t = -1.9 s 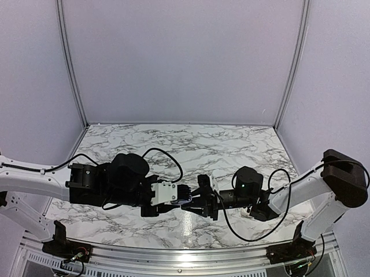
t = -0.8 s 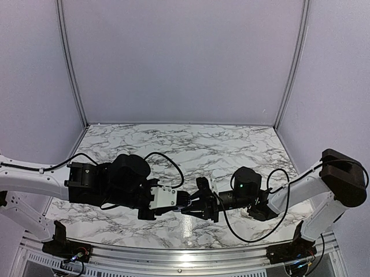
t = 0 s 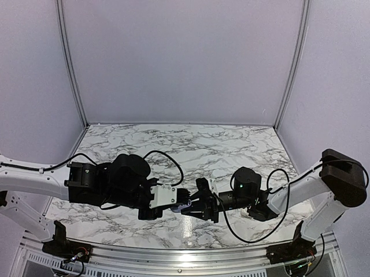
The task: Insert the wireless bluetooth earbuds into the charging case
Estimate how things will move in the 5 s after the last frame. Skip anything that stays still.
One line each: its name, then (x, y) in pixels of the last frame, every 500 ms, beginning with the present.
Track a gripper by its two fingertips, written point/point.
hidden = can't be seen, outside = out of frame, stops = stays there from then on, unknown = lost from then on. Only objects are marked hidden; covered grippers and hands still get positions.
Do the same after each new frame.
purple charging case: (181, 205) (182, 204) (181, 204) (181, 204) (181, 205) (180, 203) (178, 200) (179, 203) (176, 193) hidden hidden
robot's left gripper: (176, 204)/(176, 205) (177, 203)/(177, 205) (176, 198)/(176, 205) (175, 199)/(176, 202) (176, 200)/(176, 203) (162, 173)/(170, 203) (168, 190)/(172, 220) (174, 198)/(174, 232) (161, 177)/(169, 210) (171, 183)/(176, 207) (172, 189)/(175, 205)
robot's right gripper: (181, 212)/(181, 205) (182, 212)/(181, 204) (182, 213)/(181, 205) (182, 213)/(181, 205) (182, 214)/(181, 206) (181, 213)/(181, 205) (180, 210)/(179, 202) (180, 209)/(179, 202) (176, 199)/(176, 194) (172, 199)/(172, 196) (172, 202)/(172, 199)

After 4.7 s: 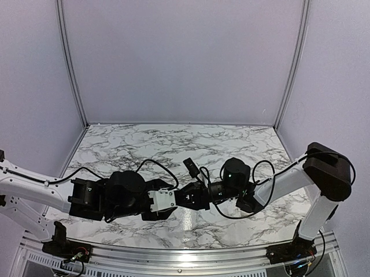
purple charging case: hidden hidden (151, 175) hidden hidden hidden hidden (145, 172) stops
robot's left gripper: (172, 187)/(176, 207) (171, 188)/(174, 204) (148, 169)/(156, 181) (141, 168)/(150, 171) (140, 168)/(150, 169) (139, 168)/(150, 170) (134, 164)/(153, 166) (129, 149)/(149, 151) (139, 169)/(153, 170) (160, 193)/(168, 193) (175, 198)/(181, 199)
robot's right gripper: (172, 201)/(171, 198) (172, 202)/(172, 199) (192, 172)/(199, 161) (217, 165)/(233, 156) (236, 190)/(255, 190) (244, 208)/(261, 209) (241, 209)/(255, 209) (231, 210)/(244, 209) (203, 199)/(213, 192) (185, 203)/(192, 190) (181, 208)/(187, 194)

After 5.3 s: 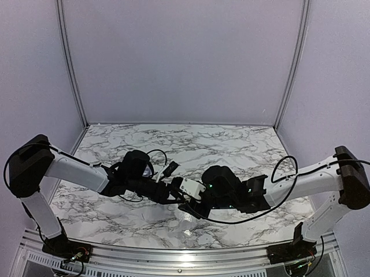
robot's left gripper: (179, 200)/(184, 201) (183, 200)/(185, 200) (180, 194)/(182, 195) (171, 189)/(171, 194) (175, 194)/(175, 199) (175, 194)/(175, 199) (174, 189)/(176, 199) (171, 182)/(172, 190) (169, 186)/(169, 199) (174, 200)/(174, 207) (174, 201)/(174, 206)
robot's right gripper: (180, 208)/(186, 193) (181, 205)/(187, 191) (180, 204)/(191, 179) (190, 204)/(191, 186) (183, 202)/(182, 192) (180, 200)/(180, 196) (179, 204)/(179, 199) (180, 205)/(179, 199) (180, 205)/(179, 200) (179, 203)/(179, 198) (180, 205)/(179, 195)

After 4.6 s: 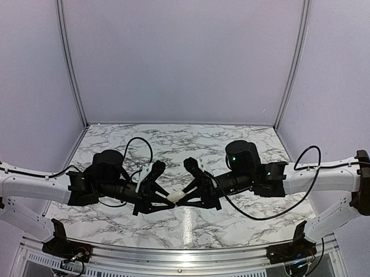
cream charging case: (176, 197) (176, 198) (176, 198) (177, 198) (177, 199) (178, 197) (179, 187) (178, 174) (177, 168) stops
robot's left gripper: (174, 201)/(174, 206) (173, 201)/(173, 206) (173, 201)/(173, 206) (173, 196)/(174, 207) (171, 188)/(172, 200) (166, 178)/(168, 188) (153, 171)/(156, 184) (164, 179)/(164, 192) (170, 173)/(171, 184) (172, 167)/(173, 175) (173, 167)/(175, 175)
robot's right gripper: (179, 203)/(179, 198) (180, 204)/(180, 194) (180, 206)/(179, 200) (179, 206)/(179, 201) (180, 207)/(179, 202) (181, 208)/(180, 203) (184, 197)/(183, 192) (181, 182)/(180, 176) (178, 179)/(177, 173) stops

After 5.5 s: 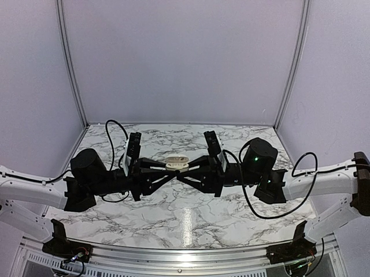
cream charging case: (177, 166) (173, 177) (173, 193) (172, 198) (171, 202) (171, 207) (171, 208) (170, 207) (168, 204) (164, 203) (163, 204)
robot's left gripper: (174, 168)/(174, 173) (170, 182)/(170, 188) (169, 196)/(169, 202) (168, 199)/(168, 205) (166, 205)/(166, 211) (166, 208)/(166, 214) (166, 209)/(166, 215) (166, 209)/(166, 215) (164, 205)/(164, 211) (159, 205)/(160, 211) (159, 204)/(159, 210)
robot's right gripper: (177, 176)/(177, 171) (184, 188)/(184, 170) (179, 191)/(180, 178) (180, 196)/(179, 182) (198, 168)/(201, 161) (198, 177)/(204, 172) (204, 186)/(209, 181) (205, 192)/(207, 189) (200, 220)/(202, 217) (207, 233)/(209, 228) (208, 233)/(210, 227)

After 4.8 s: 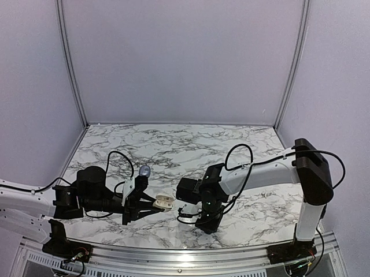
cream charging case: (164, 203) (163, 205) (162, 206) (165, 202) (166, 201) (166, 201) (167, 202) (167, 197) (164, 192) (163, 193) (163, 197)
robot's left gripper: (159, 204)/(159, 210) (158, 205)/(159, 211) (158, 204)/(159, 210) (160, 201)/(161, 206) (162, 201)/(163, 206) (161, 199)/(162, 205) (162, 203)/(163, 208) (163, 197)/(165, 201) (159, 192)/(161, 195) (158, 194)/(160, 197) (158, 196)/(160, 200)
robot's right gripper: (208, 233)/(210, 228) (208, 231)/(210, 226) (206, 222)/(207, 218) (183, 203)/(184, 200) (170, 217)/(170, 214) (170, 207)/(172, 204) (176, 188)/(178, 185) (182, 189)/(184, 185) (191, 212)/(193, 209) (183, 216)/(188, 208) (178, 202)/(183, 189)

